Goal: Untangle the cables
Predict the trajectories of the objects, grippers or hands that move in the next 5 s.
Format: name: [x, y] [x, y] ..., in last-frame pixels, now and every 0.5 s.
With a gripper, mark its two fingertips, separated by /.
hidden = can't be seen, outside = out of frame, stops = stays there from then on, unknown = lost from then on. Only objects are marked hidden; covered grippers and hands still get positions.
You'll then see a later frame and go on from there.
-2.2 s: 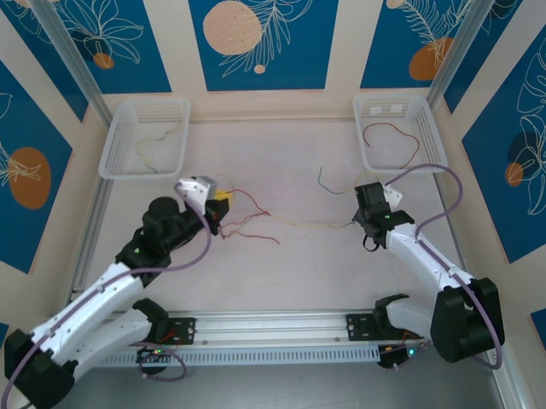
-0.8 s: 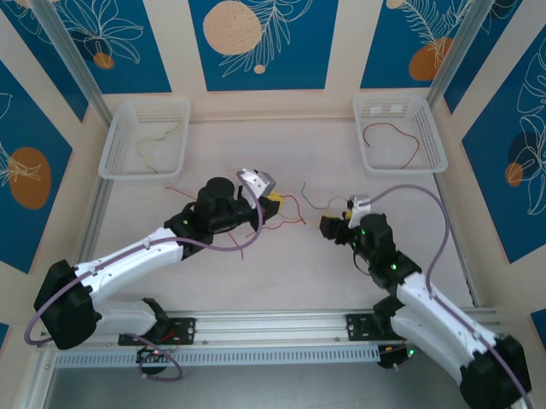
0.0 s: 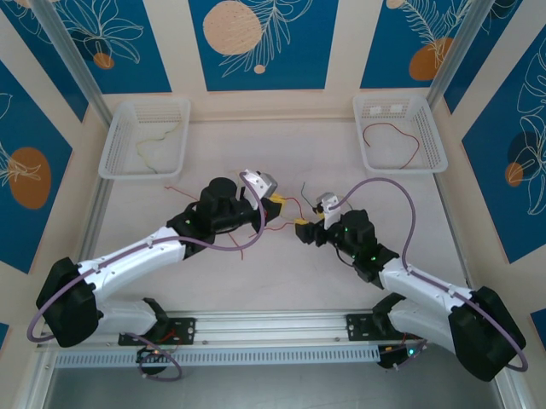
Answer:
red cable: [284, 216] [291, 213] [299, 213] [307, 219] [311, 222] [313, 219] [315, 220] [316, 219] [322, 210] [333, 202] [340, 205]
red cable: [211, 216] [211, 216] [214, 217] [219, 220] [222, 221] [224, 222] [226, 222] [227, 225] [232, 240] [236, 256] [236, 256]
long yellow-green cable: [293, 208] [292, 209] [294, 211] [298, 215] [300, 216] [302, 216] [304, 216] [304, 218] [299, 217] [290, 216] [286, 210]
robot's left gripper: [285, 202]/[285, 202] [280, 196]/[290, 208] [266, 191]/[283, 211] [276, 206]/[288, 225] [290, 211]/[296, 222] [296, 217]/[296, 217] [295, 217]/[295, 217] [290, 206]/[295, 227] [299, 215]/[299, 215] [295, 210]/[295, 210] [290, 203]/[290, 203]
robot's right gripper: [297, 220]/[314, 208] [304, 205]/[305, 204] [314, 203]/[314, 203] [321, 209]/[322, 209] [322, 212]/[322, 212] [325, 209]/[325, 209] [333, 206]/[334, 206] [325, 212]/[325, 212] [327, 207]/[328, 207] [349, 202]/[350, 202] [355, 201]/[356, 201]

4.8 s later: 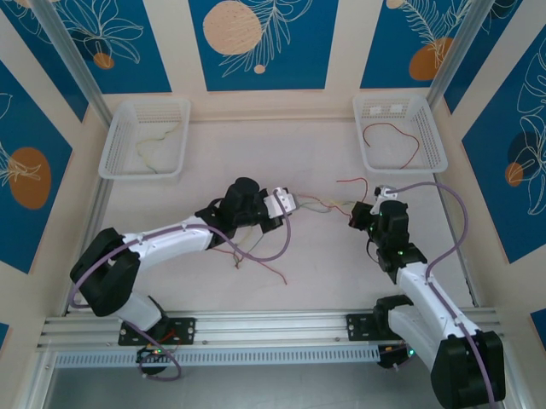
red cable: [340, 202] [341, 210] [351, 214] [377, 169] [399, 124] [401, 143] [395, 151] stops
red cable: [236, 256] [236, 255] [241, 249] [241, 249] [241, 249] [241, 249] [241, 249] [241, 249] [241, 249] [240, 248] [242, 243]
long yellow-green cable: [288, 215] [285, 203] [285, 196] stops
robot's left gripper: [292, 206]/[292, 206] [290, 197]/[290, 197] [291, 185]/[291, 185] [289, 181]/[296, 193] [281, 175]/[293, 194] [259, 198]/[272, 215] [233, 190]/[256, 203] [221, 213]/[243, 220] [238, 233]/[256, 242] [233, 230]/[253, 238] [229, 225]/[249, 233]
robot's right gripper: [358, 203]/[358, 203] [351, 211]/[352, 211] [365, 217]/[366, 217] [393, 177]/[393, 178] [415, 126]/[416, 127] [409, 128]/[425, 142] [370, 123]/[400, 137] [289, 246]/[309, 232] [275, 255]/[295, 237] [255, 246]/[263, 235] [256, 238]/[257, 238]

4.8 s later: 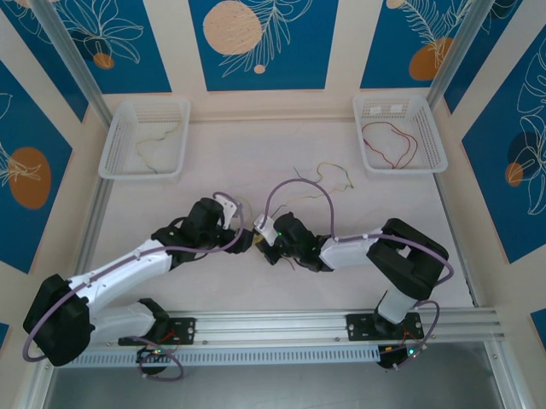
red cable: [239, 247] [247, 238] [259, 232] [267, 231] [270, 231] [268, 231] [257, 228] [254, 228] [253, 227] [255, 224] [248, 223]
long yellow-green cable: [288, 199] [289, 193] [296, 192] [300, 191] [304, 192] [304, 193] [301, 193] [299, 192] [299, 190] [299, 188] [295, 188]
robot's left gripper: [230, 227]/[250, 235] [228, 222]/[245, 231] [233, 221]/[251, 236] [231, 219]/[250, 236] [248, 232]/[250, 235] [242, 226]/[243, 226] [238, 223]/[239, 223] [235, 223]/[235, 223] [234, 223]/[235, 224] [235, 224]/[236, 225] [226, 216]/[226, 216]
robot's right gripper: [258, 241]/[258, 240] [261, 227]/[262, 227] [277, 220]/[277, 220] [284, 227]/[284, 227] [287, 228]/[287, 228] [288, 228]/[298, 213] [282, 239]/[293, 219] [291, 220]/[302, 199] [285, 212]/[291, 191] [283, 211]/[284, 205] [289, 203]/[289, 202]

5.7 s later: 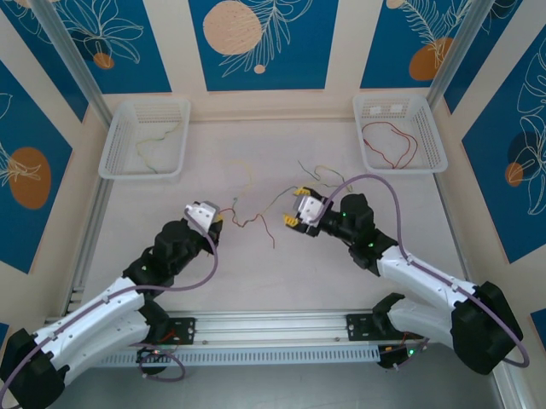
red cable: [240, 221] [243, 216] [238, 209] [234, 202] [229, 197] [221, 192] [215, 185] [209, 179] [212, 179] [221, 183] [235, 191]
long yellow-green cable: [289, 188] [293, 186] [299, 187] [312, 185] [323, 179] [330, 173] [311, 175] [286, 179] [277, 213] [279, 230] [282, 234]
robot's left gripper: [219, 215]/[219, 215] [227, 216]/[227, 217] [215, 210]/[216, 211] [199, 204]/[199, 204] [189, 203]/[189, 203] [175, 205]/[176, 205] [158, 210]/[159, 210] [184, 183]/[185, 183] [200, 176]/[201, 176] [212, 177]/[212, 177] [234, 189]/[235, 190]
robot's right gripper: [286, 212]/[295, 193] [268, 211]/[270, 192] [270, 199]/[270, 198] [303, 192]/[303, 191] [322, 178]/[322, 178] [331, 172]/[332, 171] [338, 168]/[339, 168] [280, 184]/[280, 184] [237, 223]/[247, 210] [262, 217]/[280, 187] [268, 215]/[283, 183]

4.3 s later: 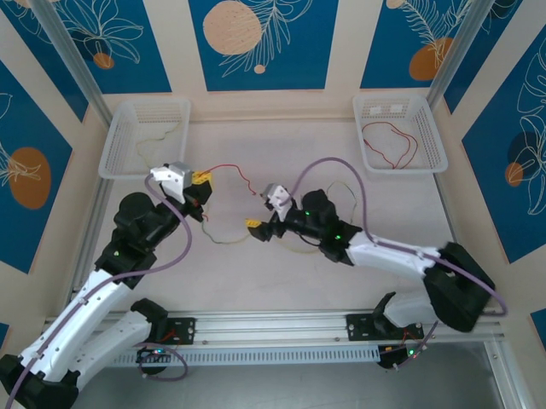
red cable: [216, 179] [229, 188] [244, 195] [254, 180] [318, 134] [378, 106] [396, 103] [392, 130] stops
long yellow-green cable: [278, 228] [282, 233] [282, 234] [285, 234] [287, 234] [288, 234] [288, 234] [288, 234] [288, 234] [288, 234] [312, 239]
robot's left gripper: [209, 173]/[210, 174] [224, 183]/[225, 184] [238, 192]/[238, 193] [229, 185]/[239, 195] [201, 182]/[223, 193] [210, 189]/[229, 201] [221, 194]/[243, 209] [182, 223]/[210, 217] [184, 243]/[209, 232] [200, 236]/[222, 230] [217, 228]/[236, 225]
robot's right gripper: [247, 220]/[262, 195] [273, 215]/[291, 184] [263, 195]/[265, 188] [267, 188]/[267, 187] [335, 129]/[336, 129] [412, 114]/[413, 115] [405, 106]/[411, 107] [386, 115]/[412, 122] [359, 190]/[380, 199] [348, 195]/[368, 205] [312, 201]/[315, 202]

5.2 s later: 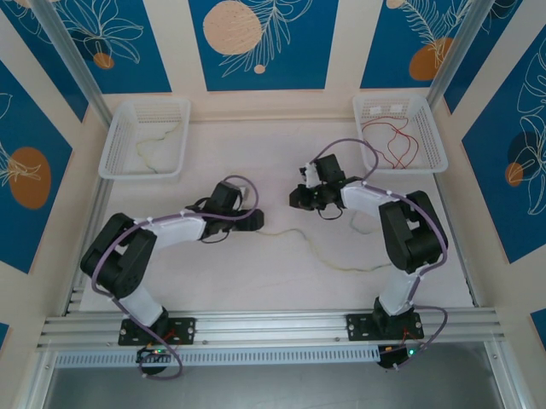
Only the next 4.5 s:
long yellow-green cable: [326, 242] [333, 240] [335, 239] [335, 239] [325, 232] [265, 246] [267, 246] [283, 242] [287, 246] [289, 249]
robot's left gripper: [241, 220]/[260, 220] [250, 212]/[263, 214] [249, 206]/[274, 210] [265, 213]/[266, 213] [262, 217]/[262, 217] [264, 212]/[264, 212] [249, 199]/[257, 200] [216, 192]/[241, 194] [205, 229]/[229, 227] [209, 241]/[233, 239]
robot's right gripper: [290, 202]/[292, 202] [291, 185]/[299, 185] [377, 205]/[396, 226] [371, 219]/[385, 243] [354, 219]/[360, 227] [281, 208]/[282, 208] [296, 203]/[297, 204] [328, 204]/[328, 204] [331, 199]/[332, 200] [331, 199]/[332, 200]

